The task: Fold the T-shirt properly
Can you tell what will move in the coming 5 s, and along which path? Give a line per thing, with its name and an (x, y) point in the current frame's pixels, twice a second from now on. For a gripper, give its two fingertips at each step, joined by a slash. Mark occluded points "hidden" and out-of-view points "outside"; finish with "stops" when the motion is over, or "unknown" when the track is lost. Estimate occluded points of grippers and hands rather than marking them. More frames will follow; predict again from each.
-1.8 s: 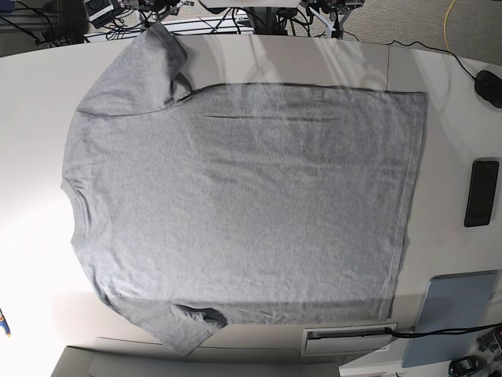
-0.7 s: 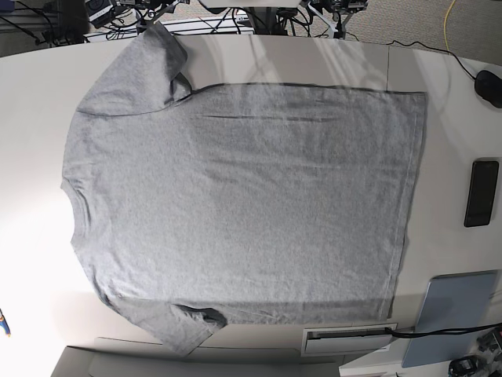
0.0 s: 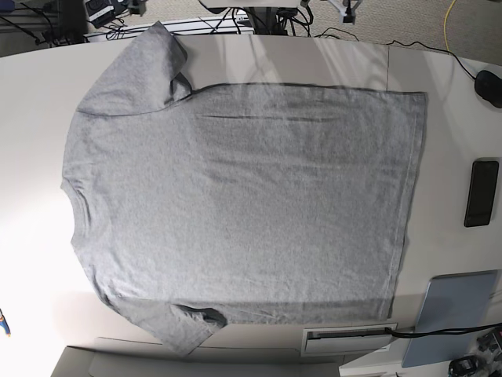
grey T-shirt: (233, 198) (233, 198) (233, 198) (233, 198) (233, 198) (233, 198) (233, 198) (233, 198) (233, 198) (233, 197) (234, 178)
robot's left gripper: outside outside (384, 15)/(368, 4) (403, 74)/(390, 60) (413, 103)/(403, 88) (415, 122)/(407, 106) (405, 106)/(405, 104) (405, 105)/(405, 104) (405, 105)/(404, 104) (408, 110)/(407, 108) (416, 81)/(415, 79)
robot's right gripper: outside outside outside (90, 60)/(76, 75) (84, 72)/(71, 87) (79, 71)/(65, 85) (78, 72)/(67, 87) (101, 62)/(95, 78) (111, 77)/(105, 93) (106, 89)/(106, 90) (96, 55)/(95, 56)

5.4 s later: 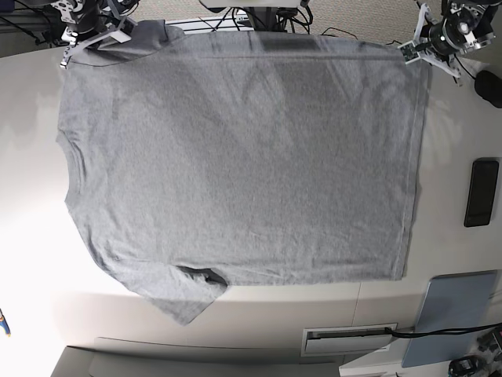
grey T-shirt: (235, 161) (234, 173) (233, 184) (233, 190) (233, 193) (233, 194) (233, 195) (234, 194) (234, 194) (235, 189) (238, 169)
robot's left gripper: (416, 52)/(415, 50) (427, 89)/(425, 87) (421, 111)/(420, 110) (426, 144)/(425, 143) (423, 153)/(422, 151) (427, 168)/(426, 167) (427, 168)/(426, 167) (437, 175)/(428, 169) (408, 160)/(407, 159) (394, 131)/(393, 131) (397, 88)/(397, 87)
robot's right gripper: (88, 41)/(87, 43) (75, 71)/(74, 72) (82, 119)/(81, 120) (95, 155)/(94, 156) (94, 174)/(93, 175) (94, 173)/(93, 174) (97, 172)/(96, 172) (102, 165)/(90, 177) (76, 153)/(76, 153) (88, 131)/(88, 131) (93, 95)/(93, 96)

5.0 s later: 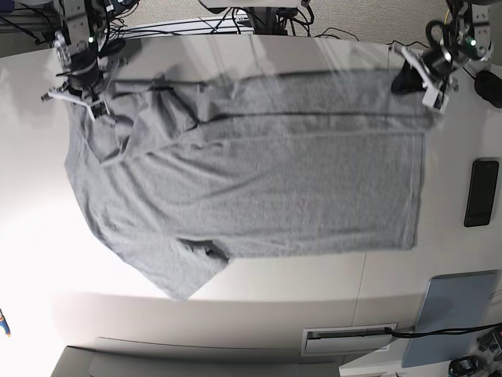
grey T-shirt: (238, 169) (235, 149) (232, 137) stops
robot's left gripper: (397, 88)/(397, 87) (396, 67)/(396, 66) (408, 72)/(408, 72) (429, 168)/(410, 161) (412, 226)/(396, 224) (410, 227)/(394, 226) (404, 227)/(393, 224) (410, 230)/(397, 228) (401, 225)/(388, 224) (395, 226)/(394, 226) (396, 225)/(394, 225)
robot's right gripper: (93, 95)/(93, 96) (75, 62)/(75, 62) (54, 99)/(54, 99) (59, 153)/(36, 157) (67, 159)/(44, 162) (66, 158)/(44, 160) (67, 168)/(45, 170) (108, 160)/(86, 167) (108, 160)/(86, 167) (104, 170)/(83, 176) (104, 215)/(85, 218)

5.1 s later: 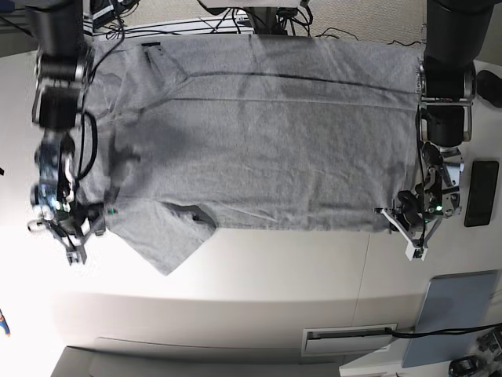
grey T-shirt: (234, 137) (239, 137) (243, 137) (243, 137) (246, 125) (252, 110) (246, 101) (239, 93) stops
robot's left gripper: (395, 225)/(394, 225) (395, 225)/(393, 225) (395, 225)/(393, 225) (398, 214)/(396, 214) (399, 204)/(397, 203) (419, 183)/(417, 183) (419, 154)/(417, 154) (416, 141)/(414, 140) (416, 137)/(414, 137) (415, 131)/(414, 130) (422, 124)/(421, 123)
robot's right gripper: (104, 225)/(85, 228) (131, 233)/(113, 238) (126, 224)/(125, 224) (116, 219)/(116, 219) (88, 205)/(87, 205) (71, 165)/(70, 165) (60, 128)/(59, 128) (61, 92)/(60, 93) (59, 83)/(59, 83) (63, 69)/(63, 69) (63, 69)/(63, 69)

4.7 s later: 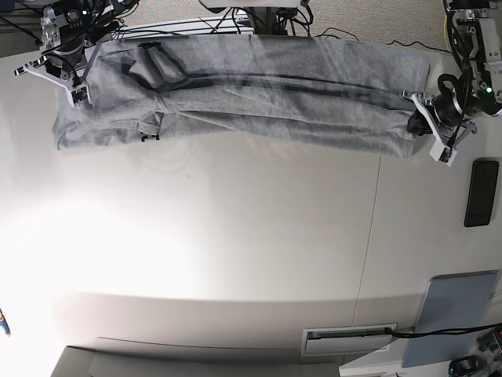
grey T-shirt: (238, 92) (242, 91) (242, 91) (245, 88) (245, 88) (245, 88) (245, 89) (250, 91) (264, 95) (251, 93) (234, 92)
robot's left gripper: (414, 133)/(412, 132) (425, 120)/(423, 119) (425, 109)/(423, 108) (426, 90)/(424, 89) (436, 100)/(414, 90) (441, 107)/(414, 101) (416, 103)/(400, 101) (421, 112)/(417, 112) (422, 134)/(418, 133) (360, 119)/(356, 117) (277, 95)/(273, 93)

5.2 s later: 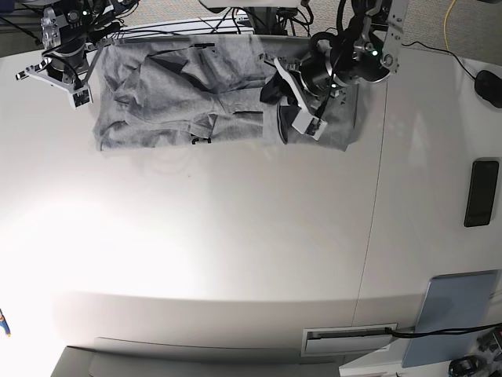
robot's left gripper: (270, 104)/(266, 102) (258, 113)/(237, 97) (312, 130)/(291, 113) (307, 114)/(287, 98) (268, 94)/(258, 71) (304, 135)/(289, 115) (304, 135)/(289, 115) (305, 135)/(290, 115) (308, 135)/(292, 115) stops
robot's right gripper: (66, 76)/(65, 76) (66, 76)/(65, 77) (66, 78)/(66, 78) (67, 79)/(66, 79) (67, 79)/(66, 79) (89, 73)/(76, 82) (104, 89)/(83, 93) (118, 93)/(98, 94) (128, 96)/(109, 97) (109, 100)/(91, 99) (131, 97)/(115, 96)

